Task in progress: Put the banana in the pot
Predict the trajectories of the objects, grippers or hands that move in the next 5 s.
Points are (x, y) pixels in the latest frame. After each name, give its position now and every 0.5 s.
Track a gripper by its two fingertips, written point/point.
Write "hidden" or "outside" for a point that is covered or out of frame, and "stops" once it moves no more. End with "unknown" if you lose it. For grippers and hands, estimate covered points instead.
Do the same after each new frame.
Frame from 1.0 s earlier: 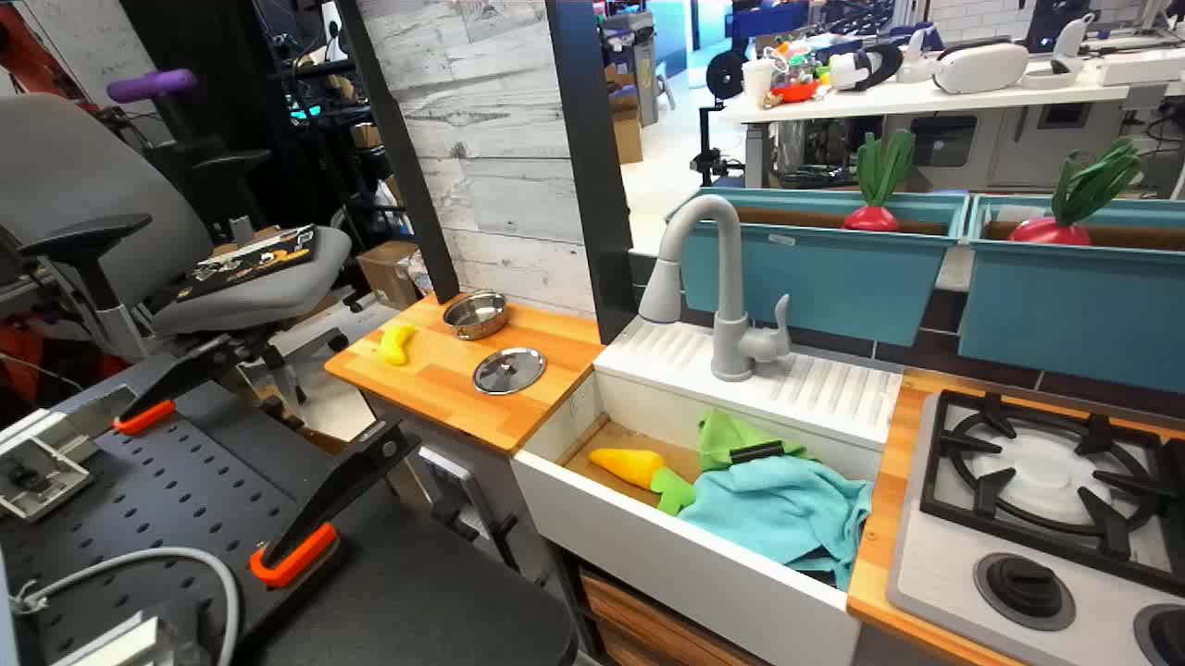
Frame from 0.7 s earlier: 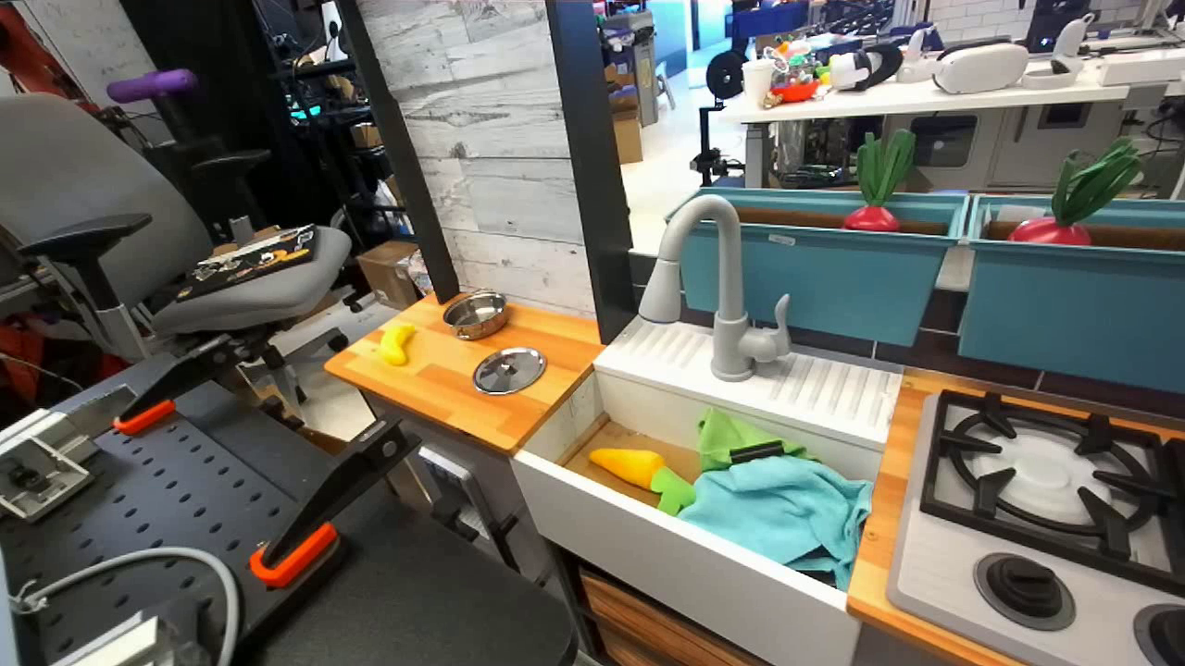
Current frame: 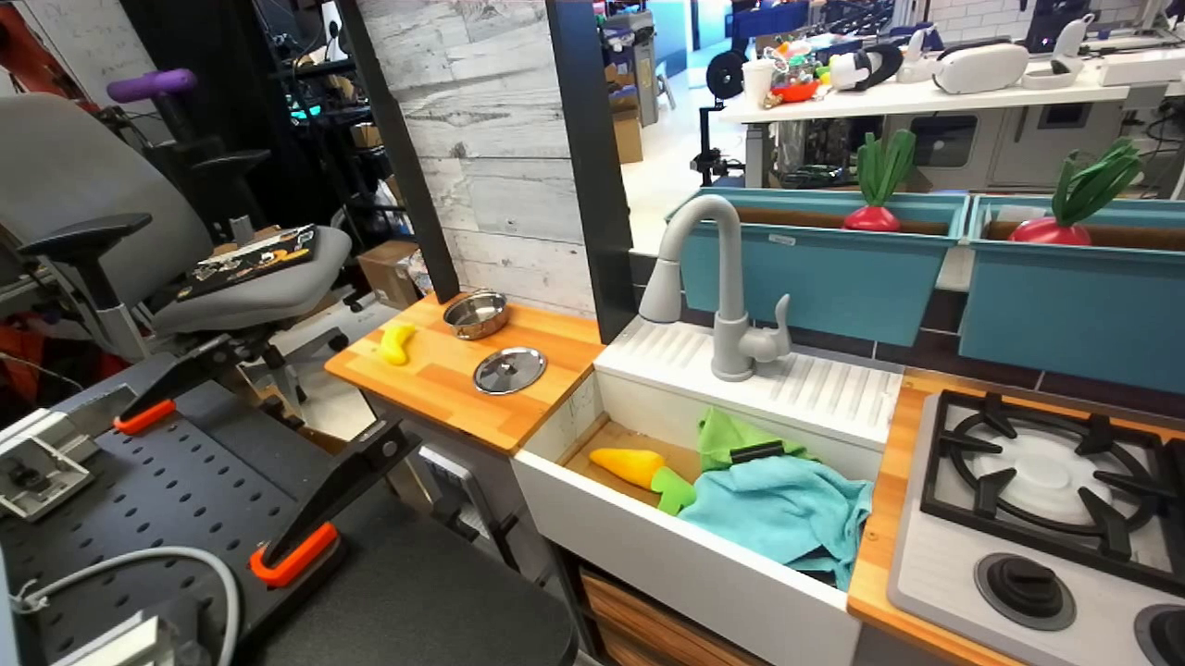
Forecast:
gripper: outside outside (323, 149)/(239, 145) (391, 225)/(321, 219) (424, 278)/(362, 278) (430, 281)/(368, 282) (418, 290)/(357, 289) (412, 313)/(358, 313) (424, 333)/(373, 335) (417, 345)/(392, 346) (414, 338)/(399, 339)

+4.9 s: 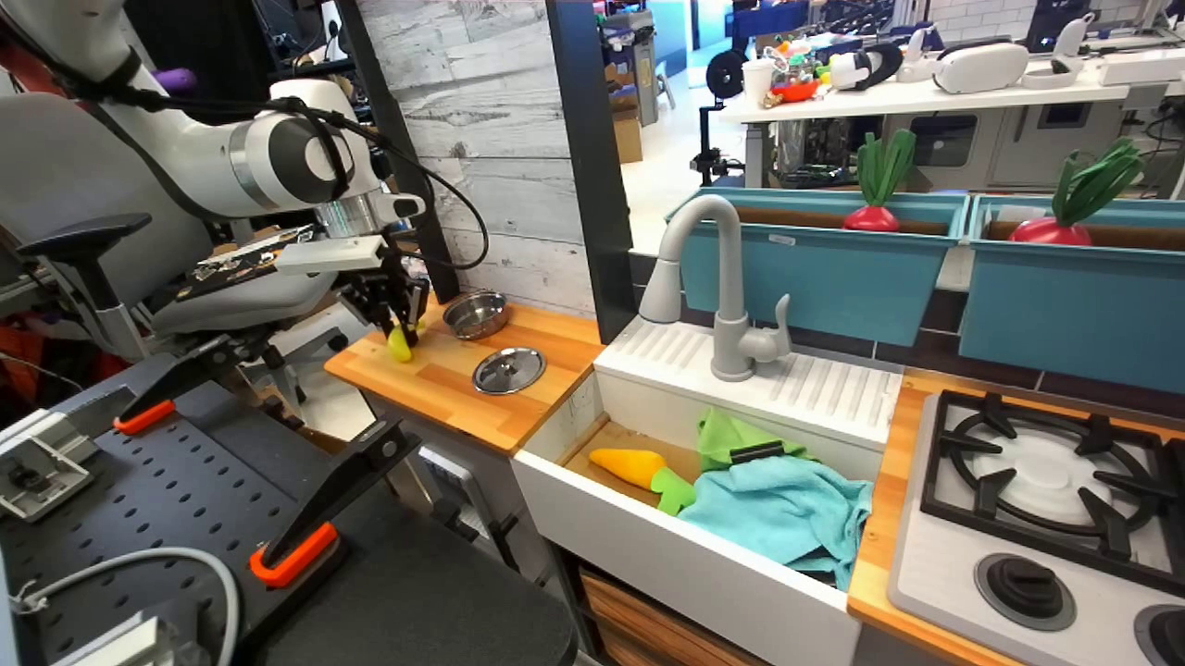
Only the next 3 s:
yellow toy banana: (400, 340) (425, 313) (451, 295) (460, 292) (467, 298) (471, 309) (474, 307)
gripper: (413, 342)/(398, 343) (429, 310)/(415, 311) (468, 297)/(454, 296) (481, 290)/(467, 289) (475, 301)/(461, 299) (481, 306)/(449, 303) (465, 295)/(417, 290)

